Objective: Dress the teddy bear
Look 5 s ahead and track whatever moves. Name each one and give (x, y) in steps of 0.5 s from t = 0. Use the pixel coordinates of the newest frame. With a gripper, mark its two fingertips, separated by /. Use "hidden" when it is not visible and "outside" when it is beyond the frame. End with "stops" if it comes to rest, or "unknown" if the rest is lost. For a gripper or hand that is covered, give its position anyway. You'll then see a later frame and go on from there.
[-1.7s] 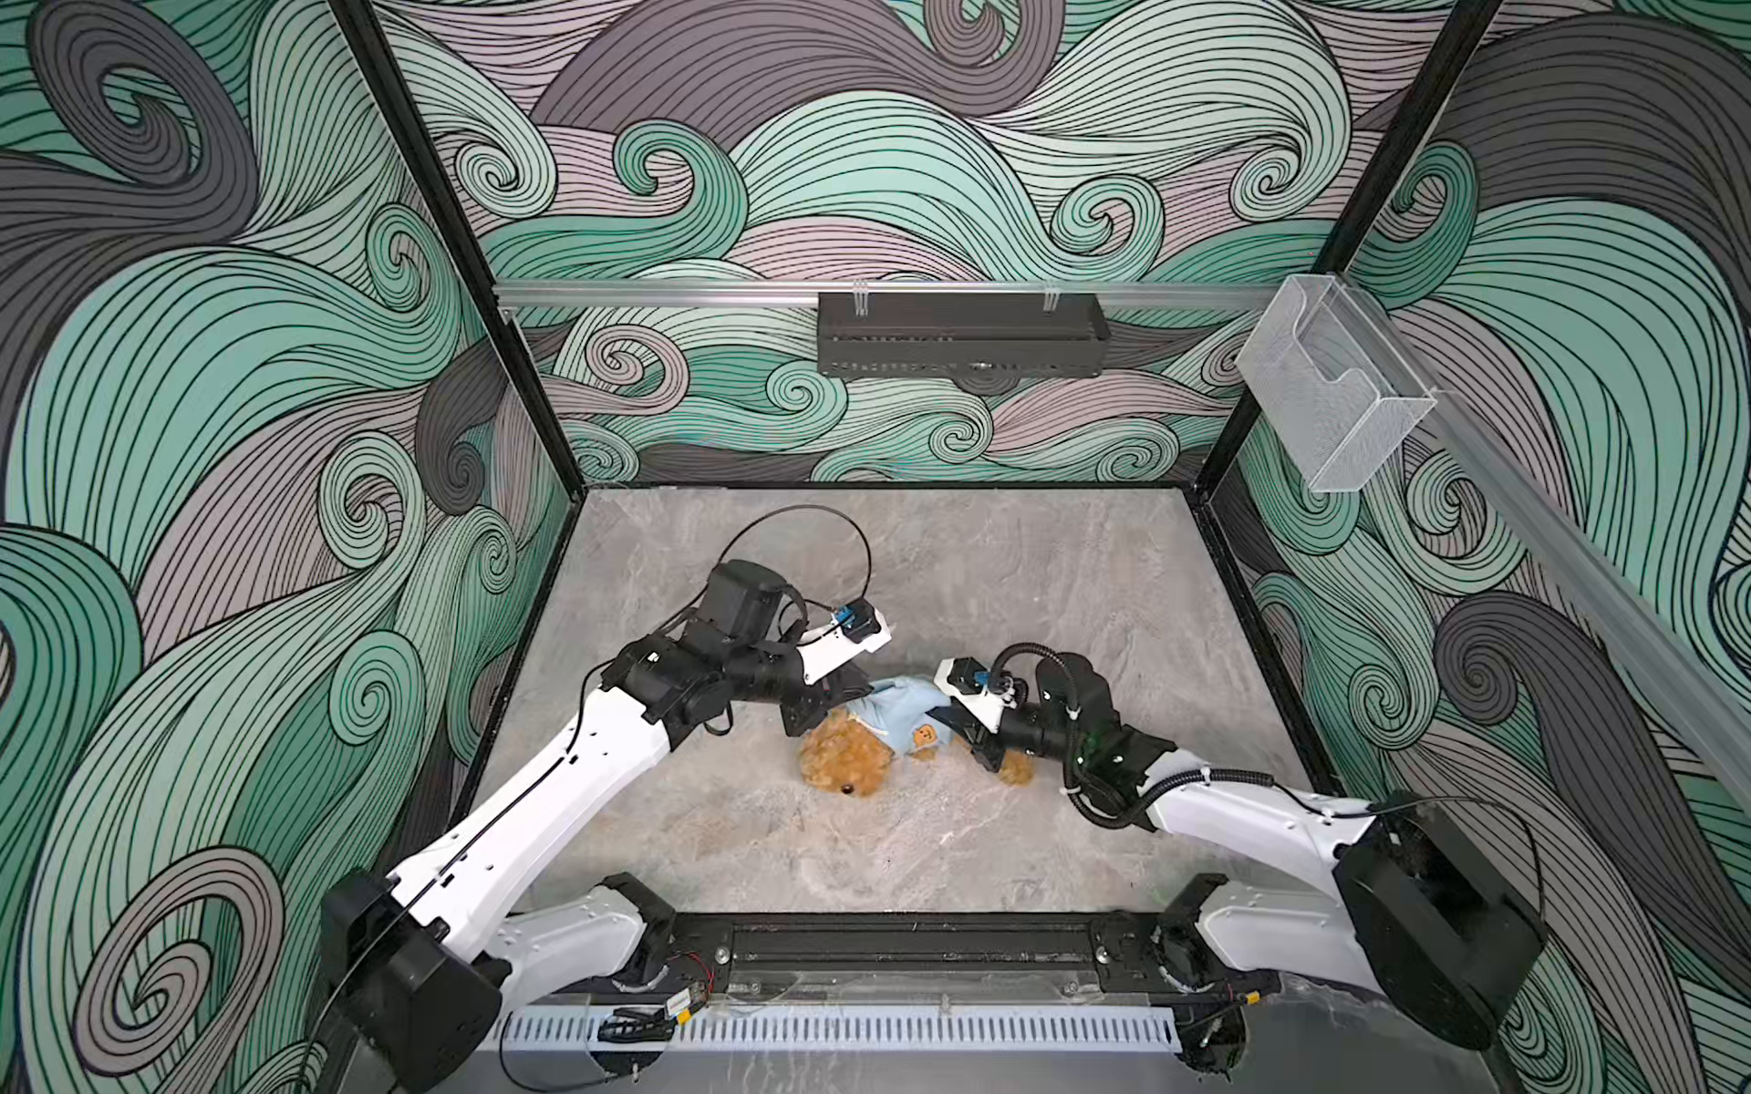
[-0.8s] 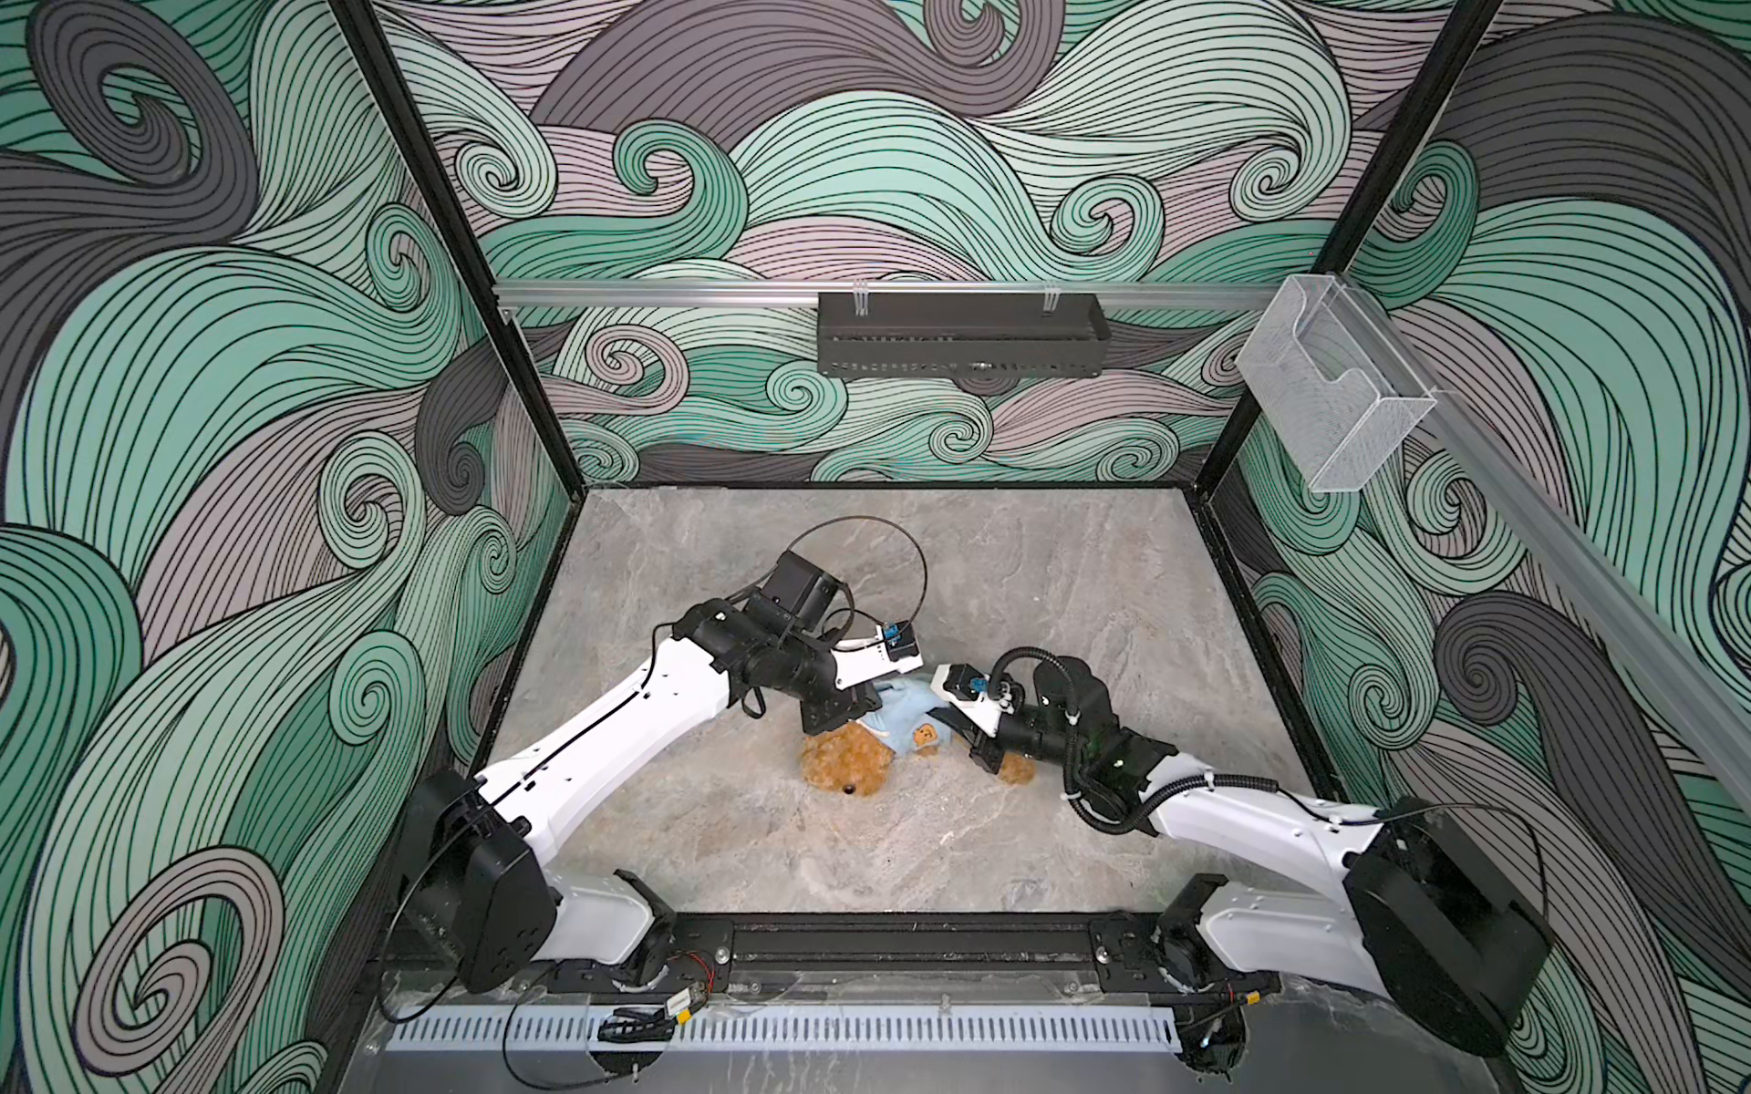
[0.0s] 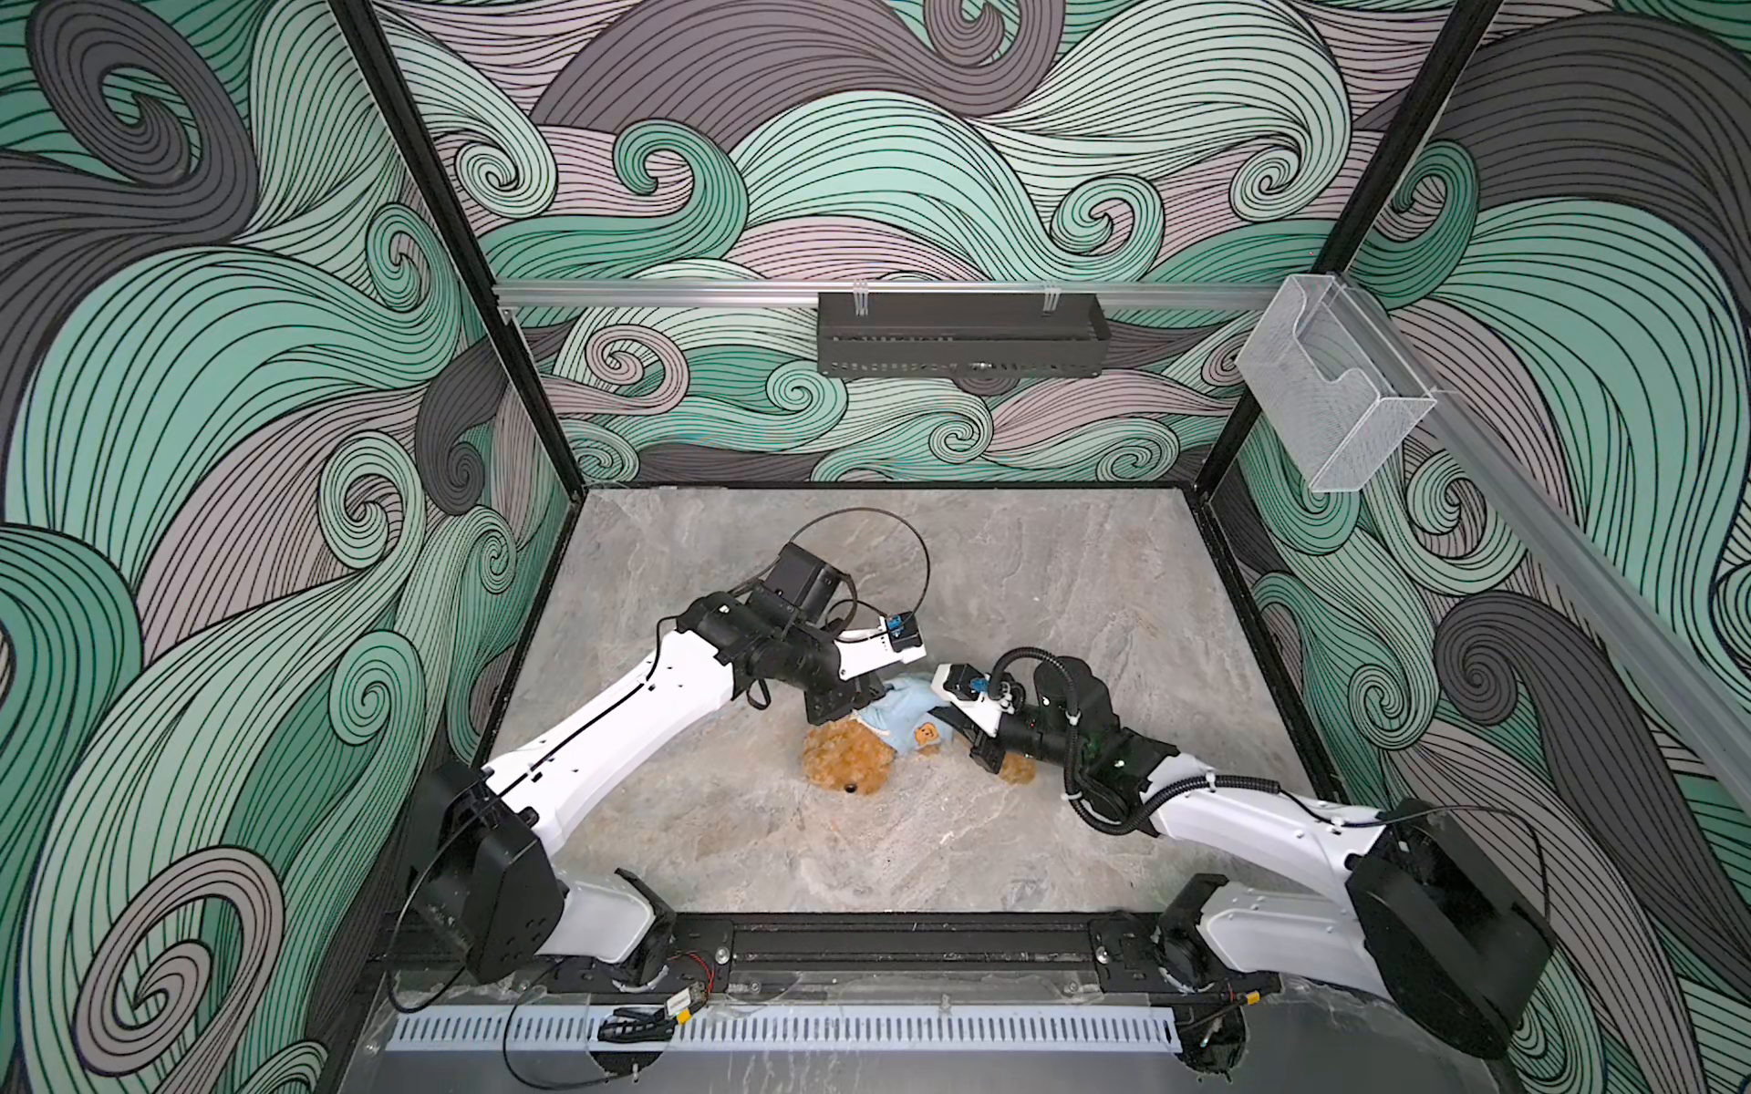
robot's left gripper: (882, 694)/(883, 696) (877, 694)/(877, 696) (903, 699)/(903, 701) (889, 691)/(890, 693) (904, 691)/(906, 697) (913, 684)/(918, 703) (914, 683)/(922, 712) (921, 694)/(922, 696) (910, 682)/(911, 684) (894, 677)/(895, 678) (866, 675)/(866, 676)
robot's right gripper: (926, 708)/(928, 702) (926, 708)/(928, 702) (926, 707)/(928, 702) (930, 707)/(932, 702) (929, 705)/(932, 701) (928, 705)/(930, 699) (919, 702)/(923, 694) (928, 700)/(940, 683) (942, 690)/(948, 685) (945, 691)/(948, 689) (969, 693)/(972, 692)

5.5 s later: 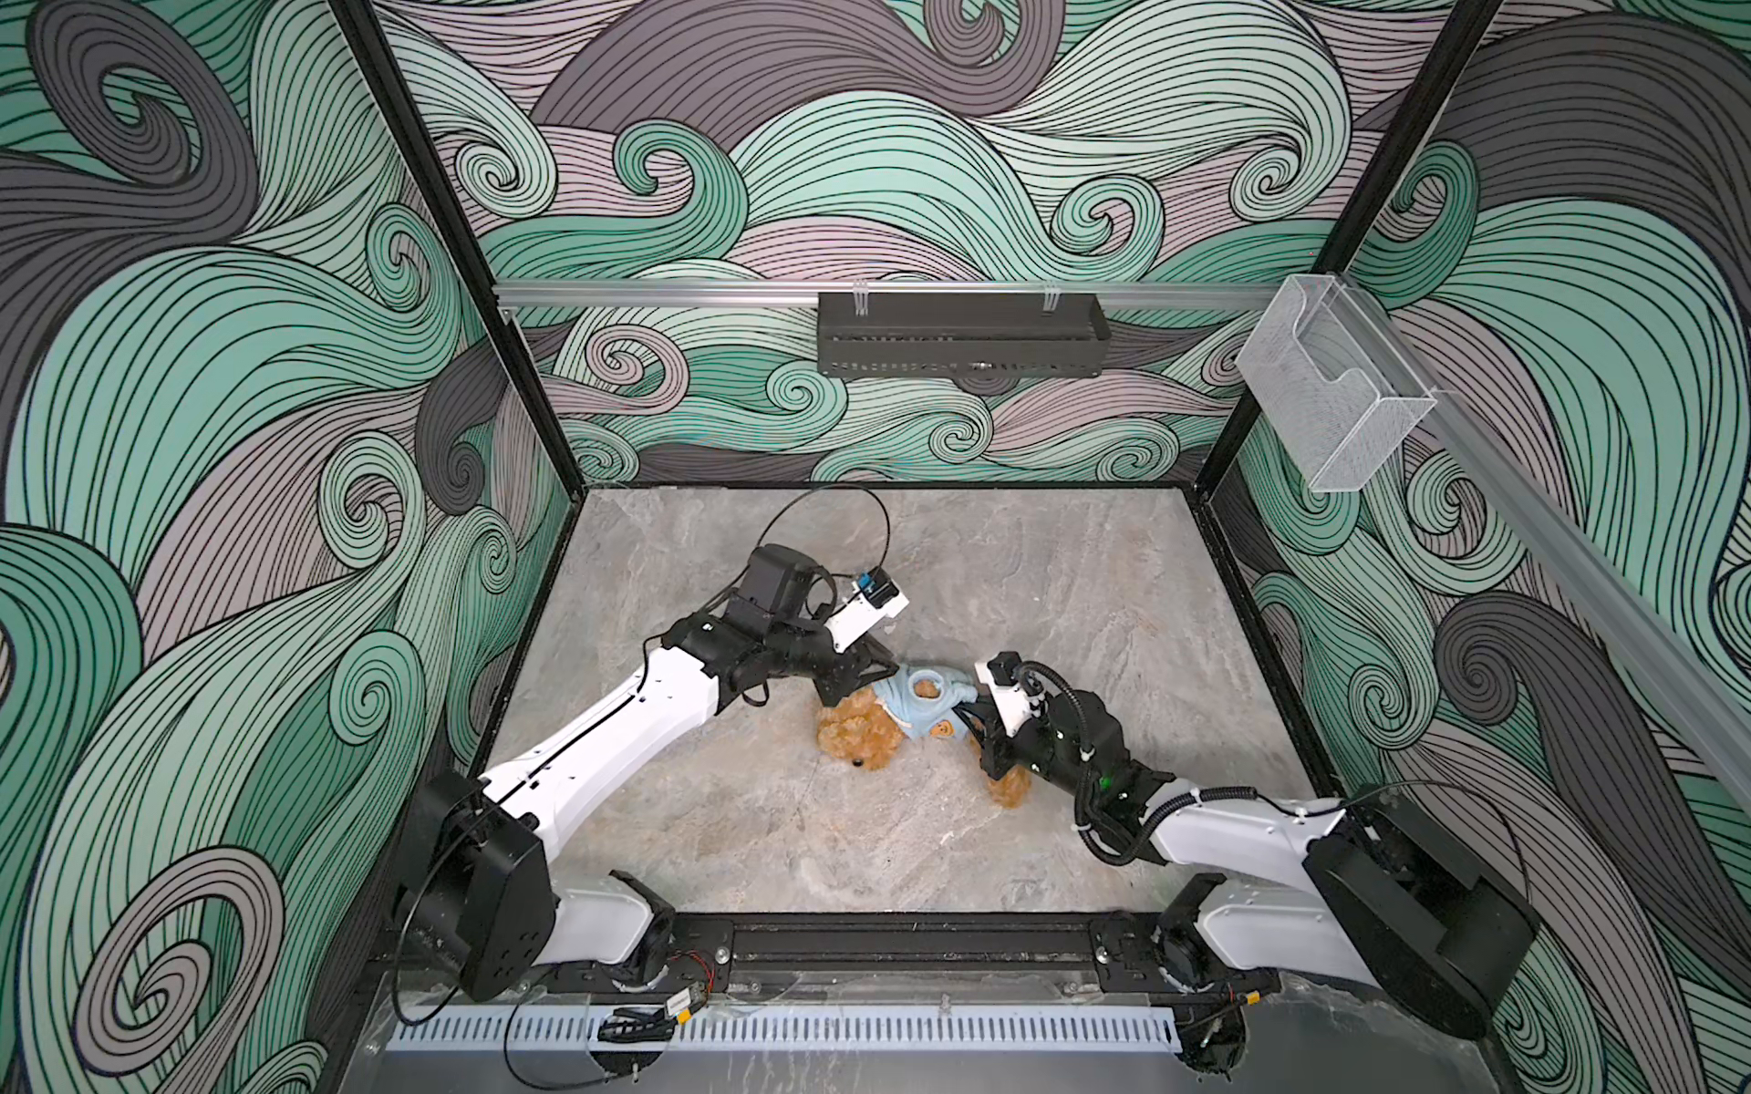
robot's left gripper: (891, 659)/(897, 670) (925, 691)/(927, 695) (917, 693)/(921, 706) (937, 701)/(944, 716) (917, 670)/(918, 671) (899, 661)/(900, 662) (909, 659)/(916, 670) (918, 673)/(921, 681) (927, 680)/(930, 689) (925, 684)/(930, 706) (940, 686)/(948, 710)

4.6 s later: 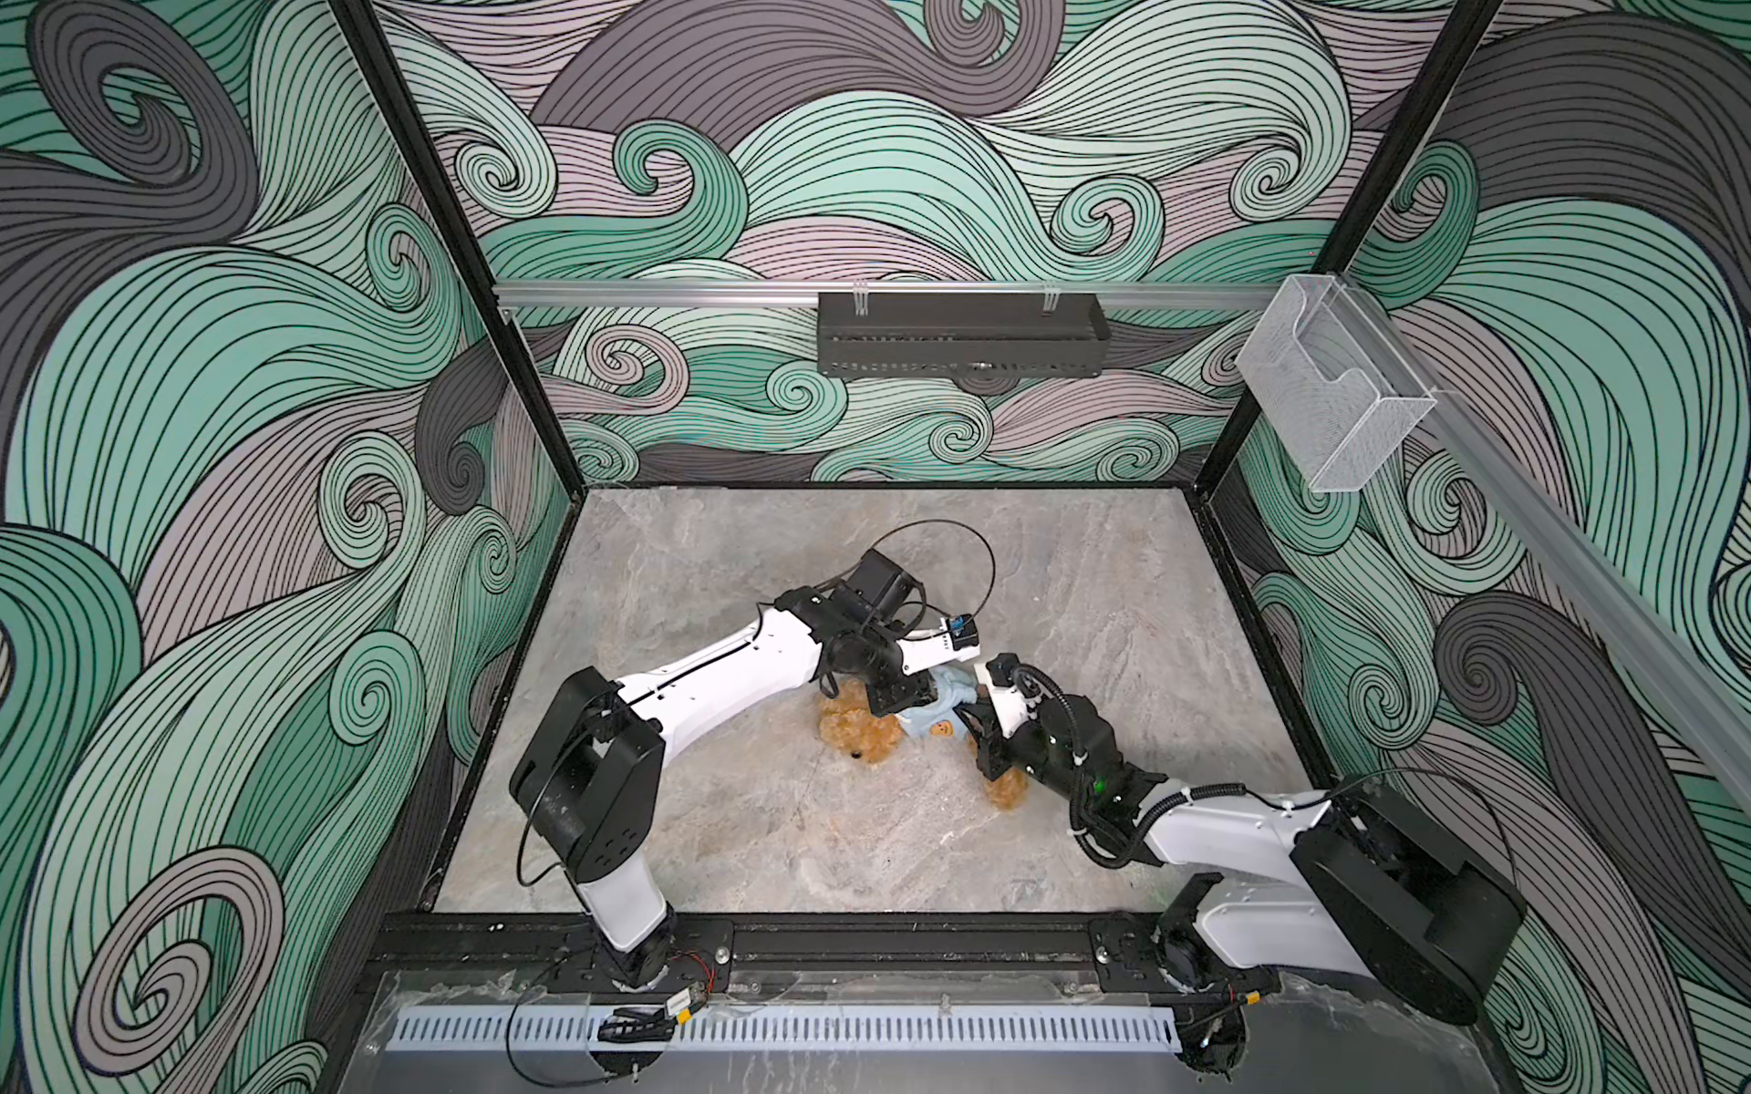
robot's left gripper: (927, 683)/(933, 705) (942, 686)/(949, 709) (928, 678)/(929, 680) (905, 667)/(906, 668) (900, 664)/(901, 665) (906, 667)/(907, 667) (903, 670)/(914, 687) (915, 659)/(925, 679) (931, 672)/(936, 687) stops

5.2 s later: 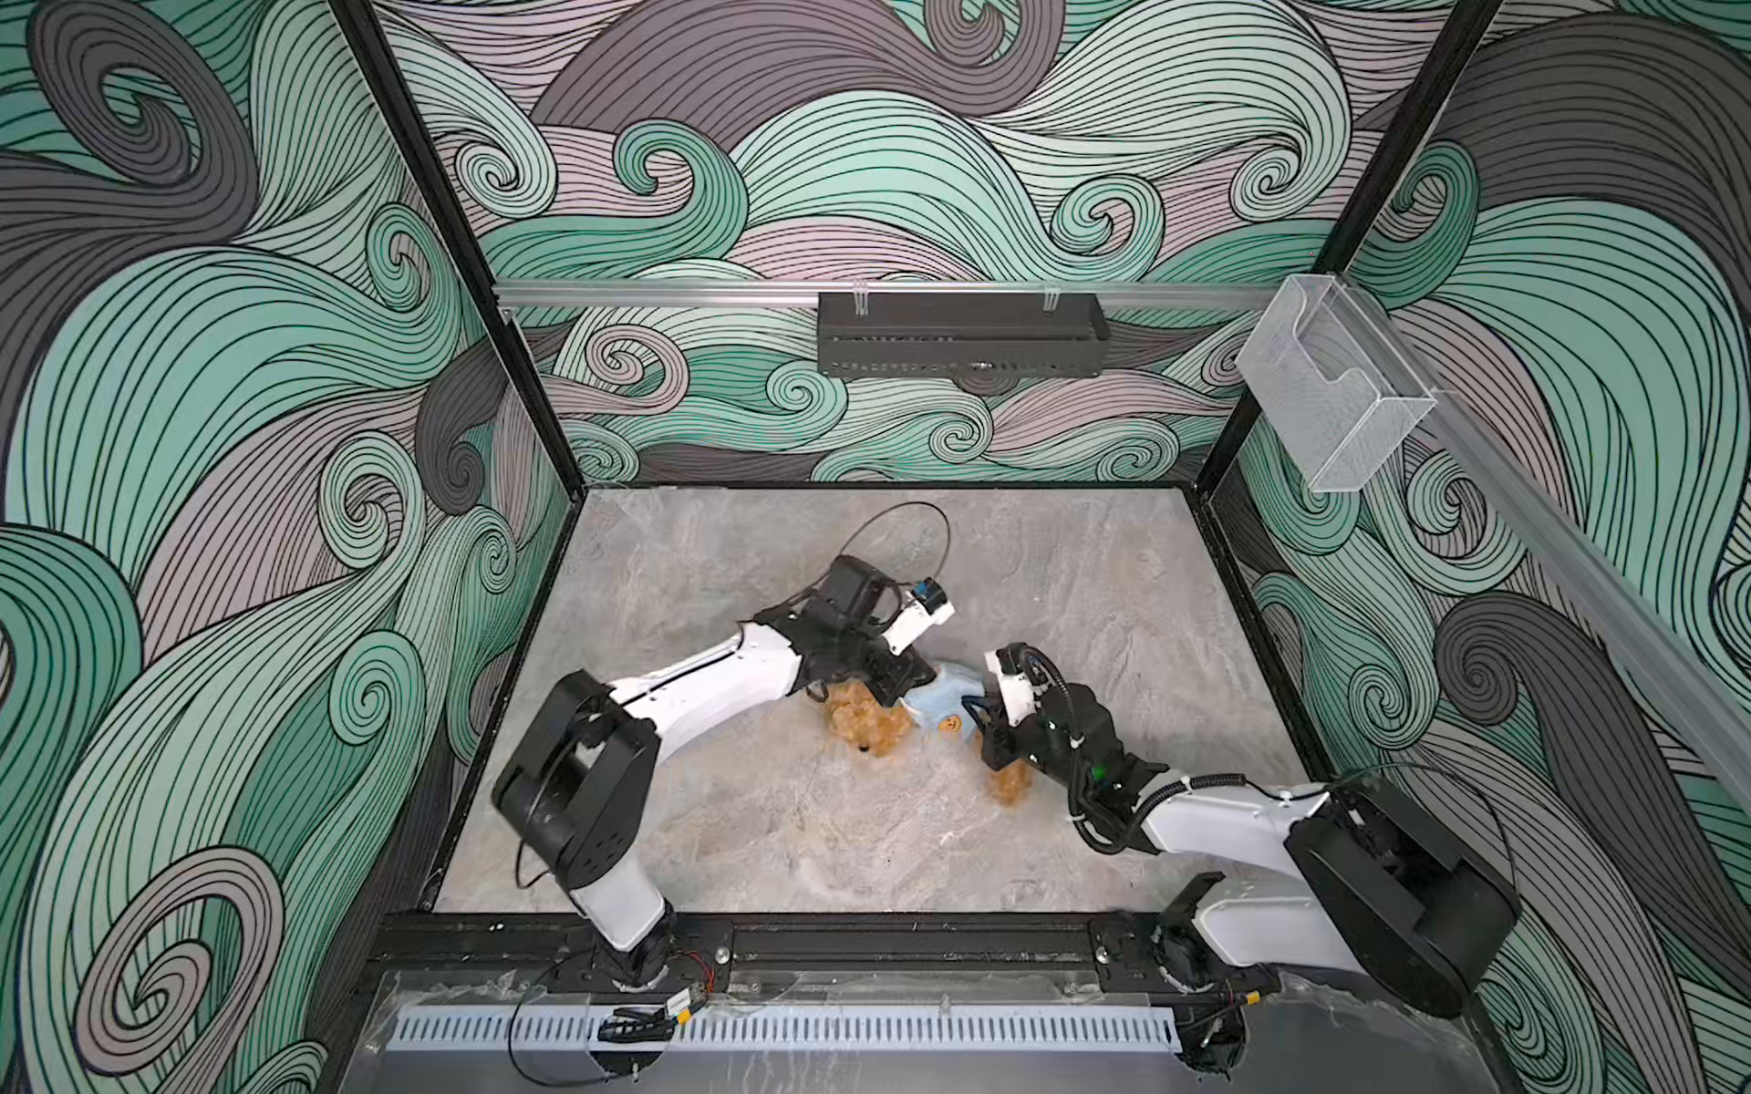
brown teddy bear: (933, 714) (922, 711) (916, 714) (908, 711) (905, 711) stops
light blue teddy hoodie: (944, 697) (928, 692) (922, 695) (916, 692) (913, 690) (909, 689) (905, 691) (902, 696) (899, 690) (907, 696) (911, 700)
robot's left gripper: (930, 675)/(931, 676) (889, 664)/(890, 665) (892, 667)/(893, 667) (898, 674)/(899, 675) (899, 675)/(900, 676) (866, 667)/(867, 667) (880, 666)/(881, 667) (896, 690)/(896, 691) (886, 681)/(897, 699) (904, 682)/(916, 710) (917, 700)/(920, 711)
robot's right gripper: (967, 700)/(969, 699) (962, 689)/(964, 688) (947, 694)/(960, 685) (943, 703)/(965, 684) (942, 682)/(944, 680) (936, 686)/(937, 686) (941, 693)/(960, 679) (922, 714)/(954, 676) (920, 704)/(922, 701) stops

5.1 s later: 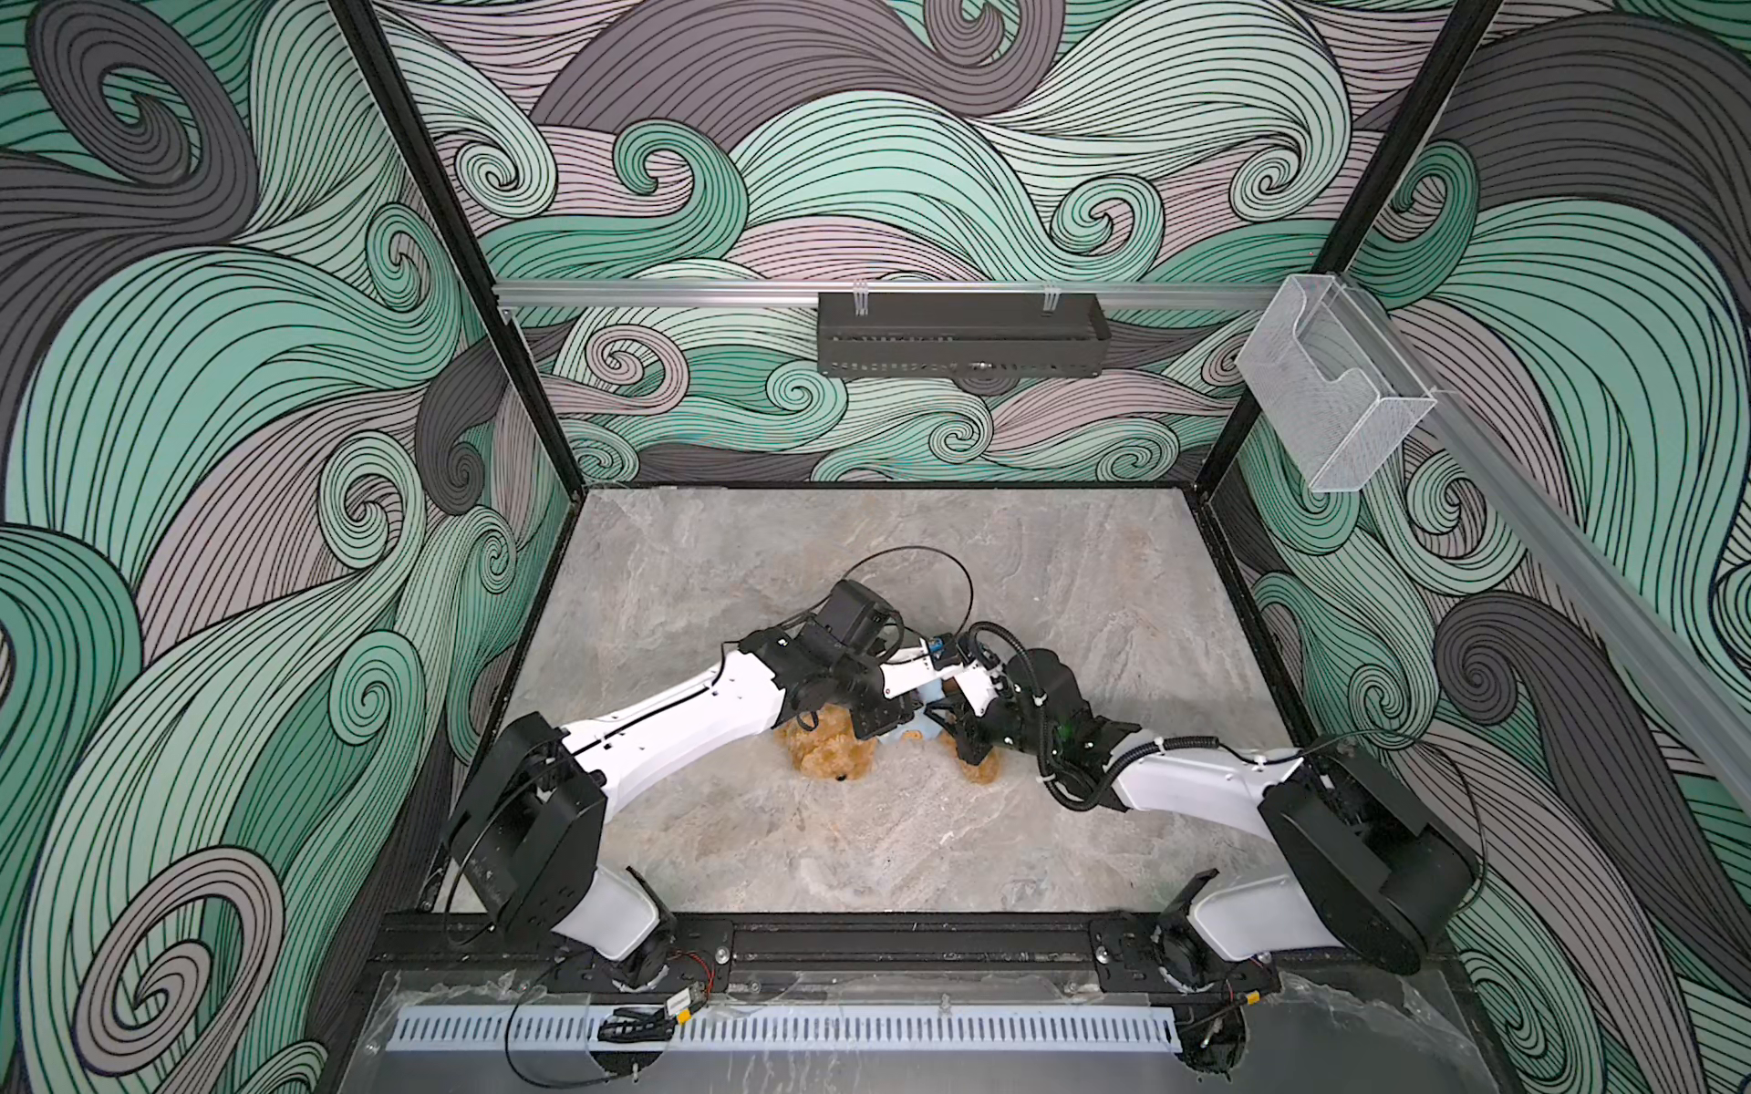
brown teddy bear: (895, 717) (896, 707) (897, 697) (894, 689) (893, 692) (900, 690) (925, 700) (942, 691) (912, 681) (886, 676) (888, 676)
light blue teddy hoodie: (911, 700) (910, 690) (909, 679) (903, 666) (896, 666) (897, 668) (918, 679) (931, 673) (910, 672) (891, 674) (892, 676)
robot's left gripper: (917, 702)/(918, 704) (874, 647)/(875, 647) (878, 653)/(879, 653) (902, 643)/(903, 643) (920, 648)/(921, 649) (922, 634)/(923, 634) (926, 636)/(927, 636) (943, 637)/(943, 637) (904, 617)/(920, 617) (774, 606)/(825, 602) (813, 731)/(860, 711)
robot's right gripper: (925, 707)/(927, 705) (932, 688)/(935, 687) (931, 691)/(942, 684) (934, 689)/(971, 648) (893, 674)/(919, 642) (903, 661)/(921, 649) (918, 675)/(946, 656) (965, 665)/(997, 643) (984, 656)/(1020, 640) (939, 614)/(975, 601) (948, 668)/(971, 660)

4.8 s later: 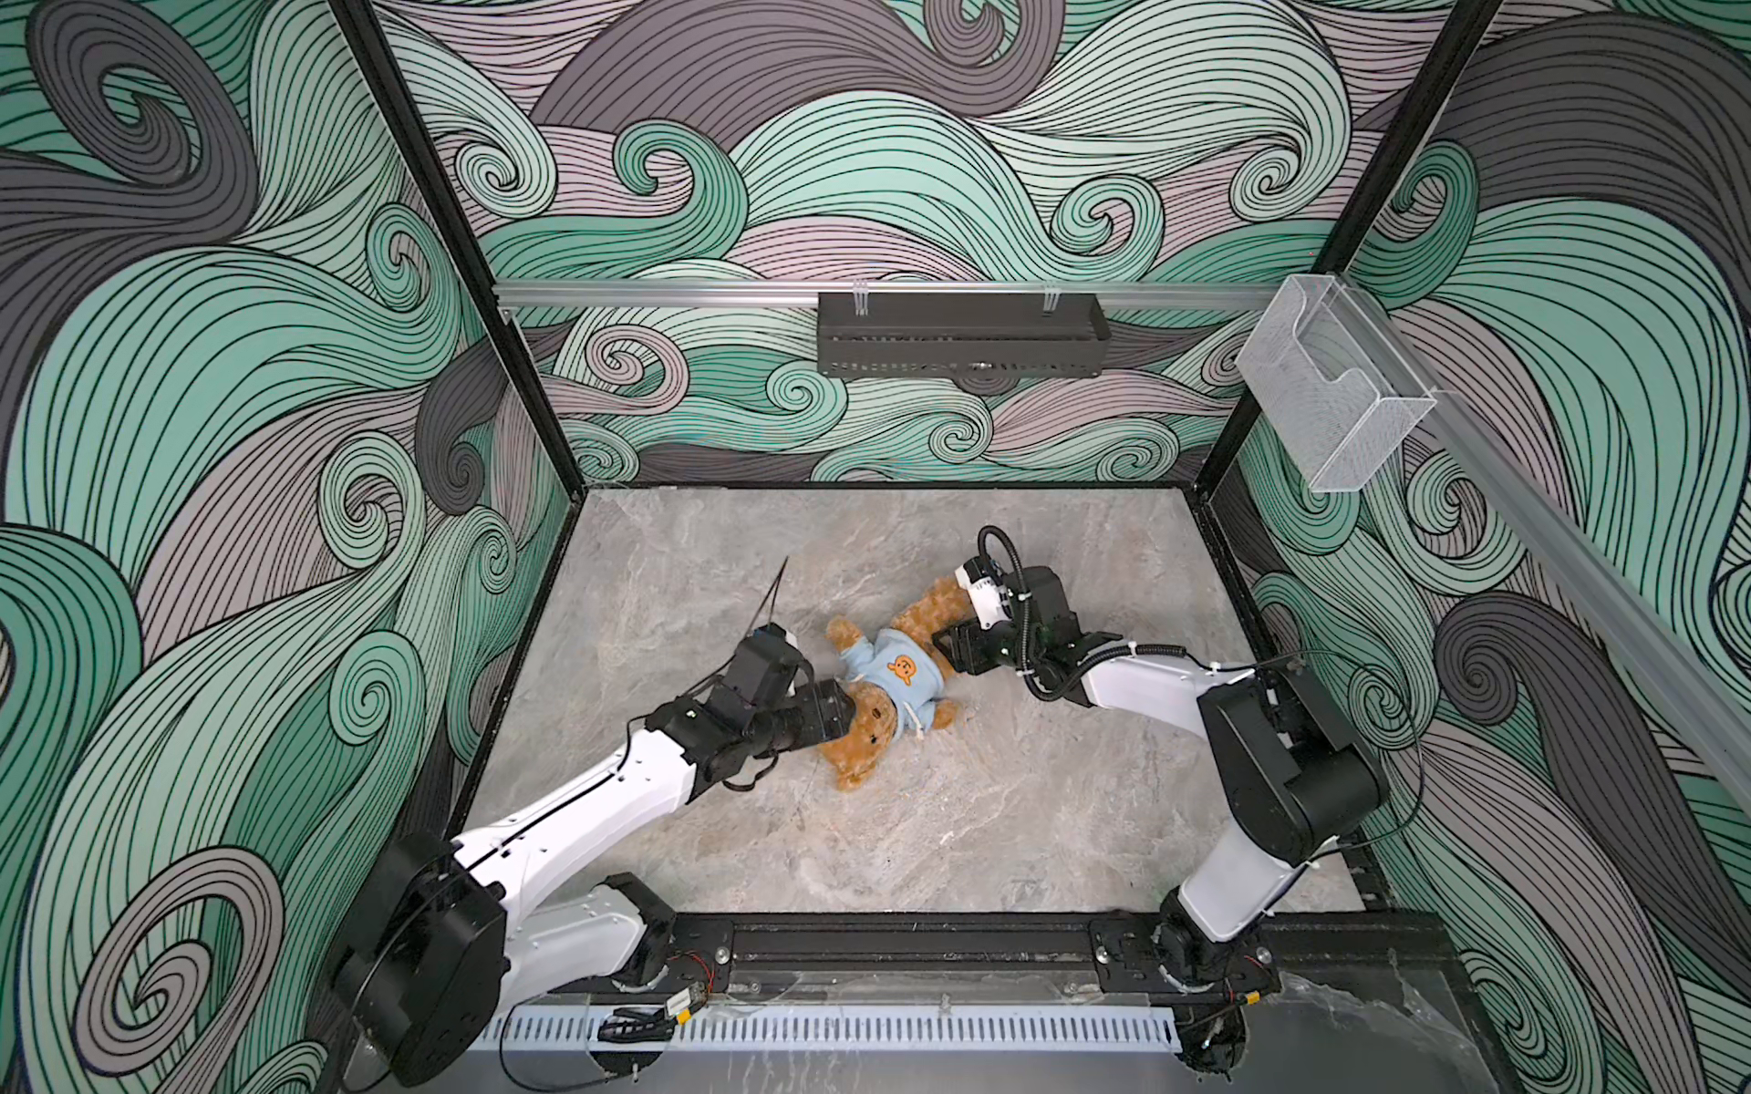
brown teddy bear: (892, 676) (881, 676) (886, 665) (886, 643) (884, 632) (887, 630) (889, 630) (886, 632) (899, 640) (919, 651) (930, 654)
light blue teddy hoodie: (895, 676) (886, 676) (884, 663) (886, 643) (884, 632) (885, 633) (886, 635) (884, 635) (903, 645) (928, 655) (941, 662)
robot's left gripper: (800, 720)/(850, 705) (786, 640)/(837, 622) (782, 650)/(836, 635) (797, 622)/(850, 611) (811, 602)/(856, 597) (824, 614)/(864, 612) (819, 618)/(858, 616) (819, 618)/(858, 616) (827, 620)/(866, 621) (821, 620)/(868, 622) (890, 626)/(923, 677)
robot's right gripper: (935, 639)/(963, 628) (942, 725)/(963, 713) (958, 640)/(992, 630) (937, 716)/(955, 705) (910, 627)/(939, 623) (922, 618)/(931, 620) (963, 615)/(975, 615) (906, 646)/(922, 640) (951, 635)/(952, 635) (970, 649)/(971, 648) (977, 649)/(978, 649)

